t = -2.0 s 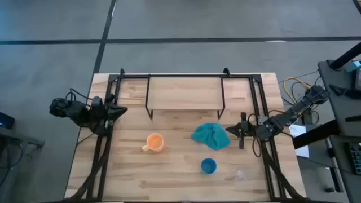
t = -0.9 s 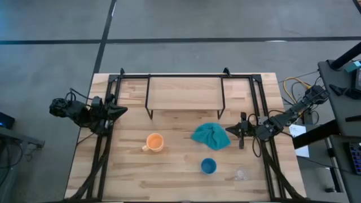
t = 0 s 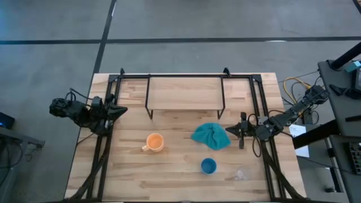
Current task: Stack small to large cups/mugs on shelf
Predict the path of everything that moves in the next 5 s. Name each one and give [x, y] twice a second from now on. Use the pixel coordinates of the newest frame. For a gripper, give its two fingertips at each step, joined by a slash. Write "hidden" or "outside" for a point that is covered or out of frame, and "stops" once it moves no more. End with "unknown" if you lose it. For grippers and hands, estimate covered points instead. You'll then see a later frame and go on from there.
robot's right gripper: [225, 129]/[225, 129] [225, 129]/[225, 129] [225, 129]/[225, 129] [225, 129]/[225, 129] [224, 130]/[224, 130] [225, 129]/[225, 129] [225, 129]/[225, 129] [238, 147]/[238, 147] [238, 154]/[238, 154] [245, 163]/[245, 161] [245, 169]/[246, 164]

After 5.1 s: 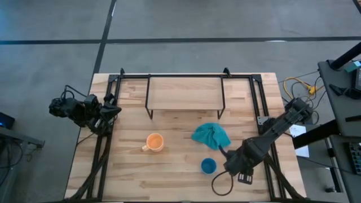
clear plastic cup: [242, 173] hidden [242, 173] [242, 173] [239, 174] [209, 150] [183, 116] [170, 99] [171, 96] [173, 102] [171, 111]
robot's left gripper: [122, 110]/[122, 110] [122, 110]/[122, 110] [119, 108]/[119, 108] [116, 105]/[116, 105] [118, 105]/[118, 105] [118, 103]/[118, 103] [128, 100]/[128, 100] [132, 98]/[132, 98] [137, 95]/[137, 95] [145, 105]/[145, 105] [152, 107]/[153, 111]
robot's right gripper: [246, 170]/[247, 165] [243, 171]/[244, 165] [240, 167]/[241, 162] [241, 166]/[241, 161] [238, 165]/[238, 165] [212, 140]/[212, 140] [188, 106]/[188, 106] [174, 92]/[174, 92] [177, 90]/[177, 90] [180, 97]/[180, 97] [178, 104]/[178, 104]

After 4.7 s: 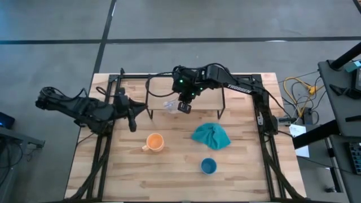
clear plastic cup: [172, 105] [170, 115] [169, 118] [168, 118] [169, 119] [169, 119] [168, 118] [167, 117] [168, 113] [165, 103] [165, 98]
robot's left gripper: [148, 104]/[148, 105] [157, 112]/[158, 116] [161, 118]/[162, 122] [162, 117]/[163, 121] [162, 115]/[162, 119] [162, 115]/[163, 119] [163, 115]/[163, 118] [163, 113]/[163, 114] [163, 108]/[163, 108] [161, 100]/[161, 100] [162, 91]/[162, 91]
robot's right gripper: [179, 100]/[179, 100] [176, 109]/[176, 109] [175, 112]/[175, 112] [174, 112]/[174, 112] [175, 113]/[175, 113] [175, 113]/[175, 113] [172, 112]/[172, 112] [171, 111]/[171, 111] [172, 108]/[172, 105] [171, 102]/[172, 98] [173, 99]/[174, 95]

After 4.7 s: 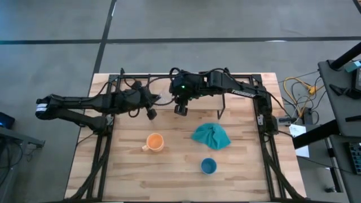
robot's left gripper: [161, 95]/[161, 95] [166, 94]/[166, 94] [167, 93]/[167, 94] [165, 96]/[165, 97] [163, 94]/[164, 95] [161, 100]/[162, 100] [161, 98]/[162, 100] [158, 101]/[160, 104] [146, 105]/[147, 108] [148, 120]/[148, 123] [146, 125]/[145, 128]
robot's right gripper: [173, 99]/[174, 95] [173, 99]/[174, 95] [173, 99]/[174, 95] [173, 99]/[174, 95] [173, 98]/[174, 95] [173, 99]/[174, 95] [173, 99]/[174, 95] [174, 99]/[175, 96] [182, 102]/[183, 98] [192, 113]/[193, 106] [193, 130]/[194, 125]

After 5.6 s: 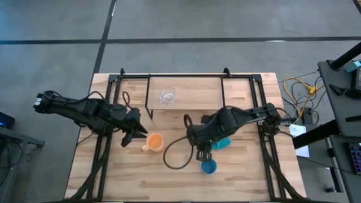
orange mug: [155, 143] [155, 143] [155, 143] [155, 143] [155, 143] [155, 143] [160, 137] [167, 127] [174, 115] [180, 103] [186, 96]
robot's left gripper: [148, 133]/[147, 137] [154, 141]/[153, 144] [160, 147]/[159, 151] [162, 148]/[162, 151] [162, 146]/[162, 150] [162, 147]/[162, 151] [164, 149]/[164, 149] [170, 140]/[170, 140] [174, 120]/[174, 120] [183, 107]/[183, 107] [187, 97]/[187, 97]
robot's right gripper: [198, 145]/[199, 140] [201, 148]/[203, 144] [202, 148]/[202, 143] [202, 148]/[202, 143] [201, 148]/[202, 143] [201, 148]/[202, 143] [201, 148]/[202, 143] [199, 140]/[200, 135] [205, 124]/[206, 120] [208, 117]/[210, 113] [207, 118]/[208, 114]

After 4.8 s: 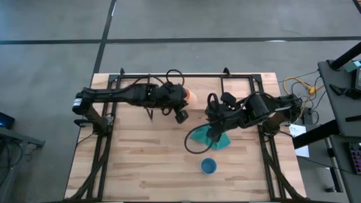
robot's left gripper: [188, 102]/[188, 102] [189, 94]/[189, 94] [191, 95]/[191, 95] [189, 94]/[189, 94] [187, 96]/[187, 96] [185, 95]/[185, 95] [186, 95]/[186, 95] [185, 93]/[187, 95] [188, 91]/[190, 92] [195, 95]/[195, 97] [167, 96]/[167, 98]

